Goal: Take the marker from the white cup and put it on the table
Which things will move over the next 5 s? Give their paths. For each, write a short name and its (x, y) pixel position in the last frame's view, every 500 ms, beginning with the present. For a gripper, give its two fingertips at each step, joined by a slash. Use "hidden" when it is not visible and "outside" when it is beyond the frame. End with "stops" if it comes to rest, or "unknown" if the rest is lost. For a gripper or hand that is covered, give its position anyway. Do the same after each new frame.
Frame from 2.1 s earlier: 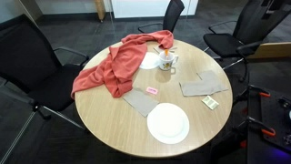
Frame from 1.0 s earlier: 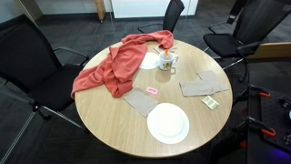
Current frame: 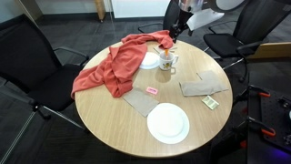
marker with orange cap: (167, 58) (167, 58) (167, 58) (167, 58) (167, 58) (167, 58) (167, 58) (166, 58) (165, 58) (164, 57) (164, 50)
gripper: (189, 35)/(175, 42) (182, 38)/(168, 43) (182, 39)/(168, 44) (178, 45)/(165, 48) (173, 49)/(163, 51) (170, 52)/(162, 53) (169, 54)/(162, 56) (168, 56)/(161, 58) (166, 56)/(161, 57) (164, 56)/(162, 56) (164, 49)/(162, 49)

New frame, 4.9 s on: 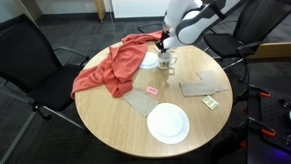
marker with orange cap: (164, 53) (164, 43) (165, 50) (166, 59) (167, 67) (170, 78) (172, 87) (173, 91) (173, 93) (172, 95) (172, 96)
gripper: (164, 52)/(162, 52) (164, 40)/(163, 41) (159, 35)/(157, 35) (156, 48)/(154, 49) (164, 64)/(162, 65) (167, 76)/(166, 78) (170, 85)/(169, 86) (171, 89)/(170, 90) (174, 89)/(172, 93) (180, 82)/(173, 92) (184, 72)/(176, 84)

